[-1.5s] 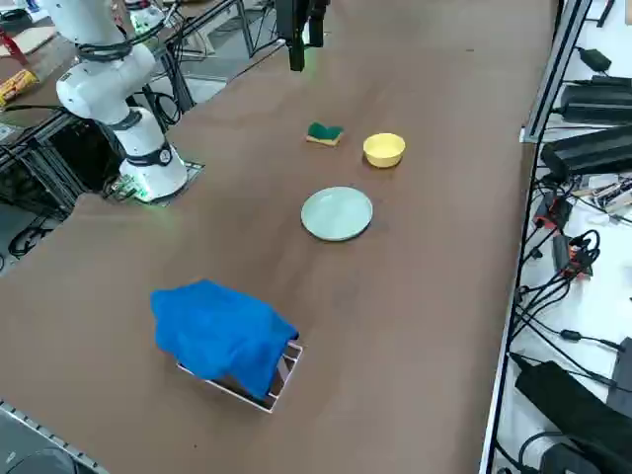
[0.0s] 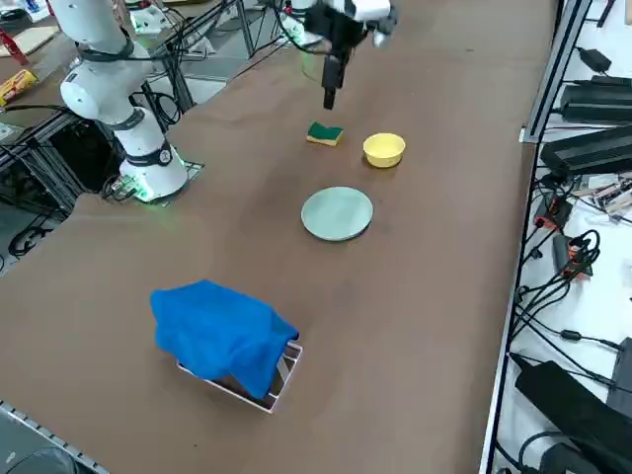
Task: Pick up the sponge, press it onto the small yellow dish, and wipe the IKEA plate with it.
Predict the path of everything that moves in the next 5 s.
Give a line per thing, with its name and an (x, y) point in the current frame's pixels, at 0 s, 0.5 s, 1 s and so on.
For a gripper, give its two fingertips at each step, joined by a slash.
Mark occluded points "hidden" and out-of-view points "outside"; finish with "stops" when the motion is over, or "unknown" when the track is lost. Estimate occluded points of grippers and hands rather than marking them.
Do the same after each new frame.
green and yellow sponge: (325, 134) (325, 134) (325, 134) (325, 134) (325, 135) (324, 135) (324, 136) (335, 132) (347, 127) (358, 122) (366, 130)
gripper: (327, 107)/(337, 86) (329, 127)/(338, 110) (320, 127)/(331, 112) (323, 134)/(334, 119) (322, 139)/(333, 124) (320, 141)/(331, 127) (324, 141)/(329, 134) (331, 135)/(332, 133) (345, 119)/(346, 118) (360, 125)/(361, 124) (371, 133)/(371, 131)

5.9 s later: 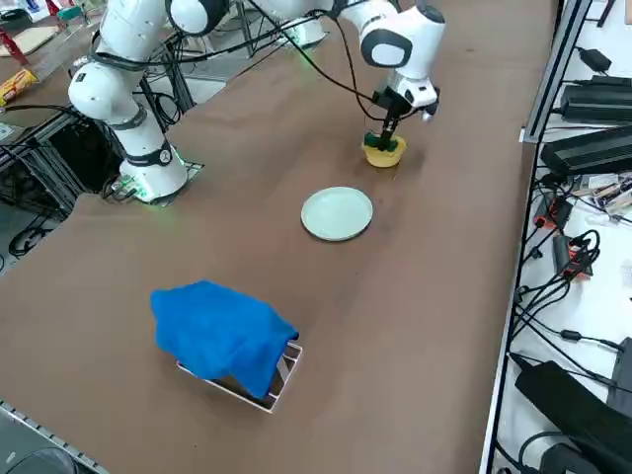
green and yellow sponge: (380, 144) (381, 147) (383, 149) (384, 147) (386, 139) (388, 132) (370, 160) (353, 187) (341, 201) (332, 212) (333, 223)
gripper: (381, 147)/(382, 146) (384, 154)/(384, 152) (385, 156)/(385, 154) (386, 155)/(386, 153) (390, 140)/(391, 138) (390, 135)/(391, 133) (375, 178)/(376, 176) (351, 198)/(352, 196) (343, 205)/(343, 202) (335, 215)/(335, 212) (332, 229)/(332, 226)

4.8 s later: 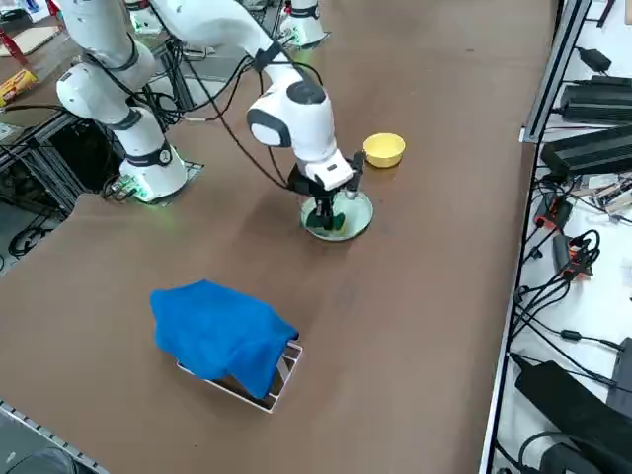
green and yellow sponge: (326, 222) (340, 224) (349, 214) (351, 203) (338, 197) (328, 196) (329, 209) (329, 222) (334, 225) (343, 217) (353, 209)
gripper: (329, 225)/(330, 223) (341, 229)/(342, 227) (357, 217)/(358, 215) (356, 203)/(356, 200) (339, 192)/(339, 190) (325, 198)/(326, 196) (311, 225)/(311, 223) (325, 232)/(325, 229) (341, 233)/(341, 231) (354, 220)/(354, 218) (355, 212)/(355, 209)

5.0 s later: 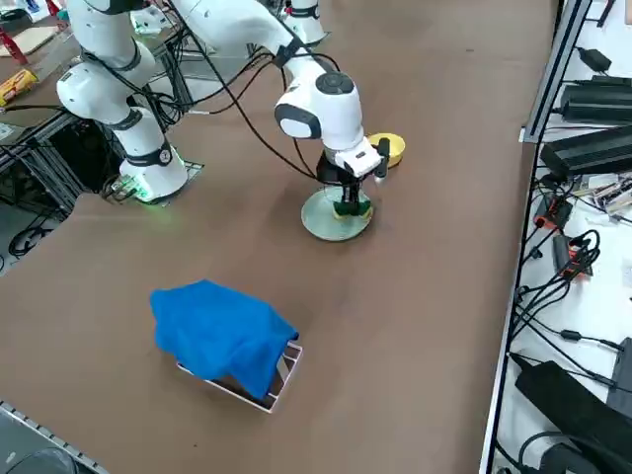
green and yellow sponge: (353, 209) (341, 211) (330, 212) (319, 213) (326, 201) (332, 188) (330, 163) (318, 124) (317, 118) (321, 121) (324, 125)
gripper: (355, 212)/(355, 209) (342, 202)/(343, 200) (326, 207)/(326, 205) (321, 217)/(322, 215) (337, 215)/(337, 213) (348, 198)/(348, 196) (329, 167)/(330, 165) (317, 124)/(318, 123) (323, 114)/(324, 113) (327, 125)/(328, 124) (325, 132)/(329, 124)

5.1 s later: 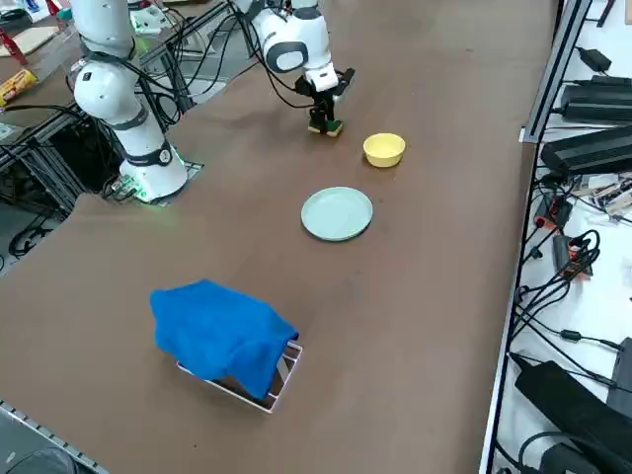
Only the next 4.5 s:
gripper: (325, 132)/(331, 122) (338, 121)/(349, 103) (361, 102)/(373, 84) (381, 93)/(395, 73) (370, 102)/(387, 79) (334, 82)/(356, 58) (305, 70)/(330, 48) (313, 74)/(335, 51) stops

